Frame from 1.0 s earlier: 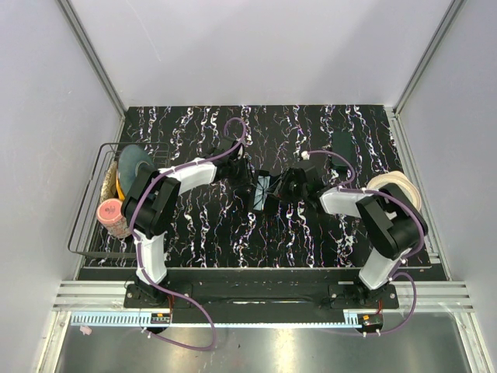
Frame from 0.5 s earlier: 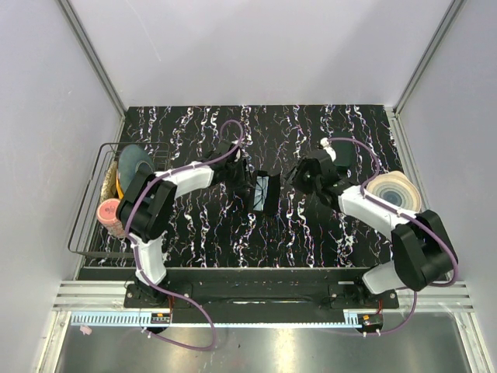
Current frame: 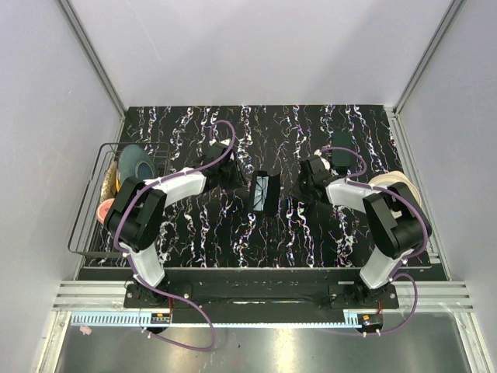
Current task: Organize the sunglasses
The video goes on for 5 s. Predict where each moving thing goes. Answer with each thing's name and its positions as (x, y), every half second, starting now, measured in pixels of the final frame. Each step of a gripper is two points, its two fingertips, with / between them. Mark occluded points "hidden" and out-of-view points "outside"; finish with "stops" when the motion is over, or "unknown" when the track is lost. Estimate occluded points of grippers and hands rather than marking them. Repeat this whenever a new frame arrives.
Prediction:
black folding glasses case: (265, 193) (264, 192) (260, 190) (257, 191) (257, 191) (257, 191) (257, 191) (259, 190) (275, 179) (311, 158) (313, 154)
left gripper: (240, 187)/(245, 184) (242, 195)/(247, 192) (245, 197)/(249, 193) (245, 197)/(249, 193) (232, 191)/(236, 186) (222, 183)/(228, 176) (219, 183)/(225, 176) (218, 183)/(224, 176) (220, 185)/(225, 178) (222, 189)/(228, 183) (222, 192)/(230, 186)
right gripper: (296, 197)/(293, 193) (283, 194)/(280, 190) (270, 189)/(267, 185) (263, 186)/(260, 182) (262, 190)/(256, 187) (266, 192)/(252, 191) (265, 193)/(249, 193) (268, 199)/(248, 201) (284, 187)/(265, 189) (320, 160)/(301, 161) (326, 156)/(295, 157)

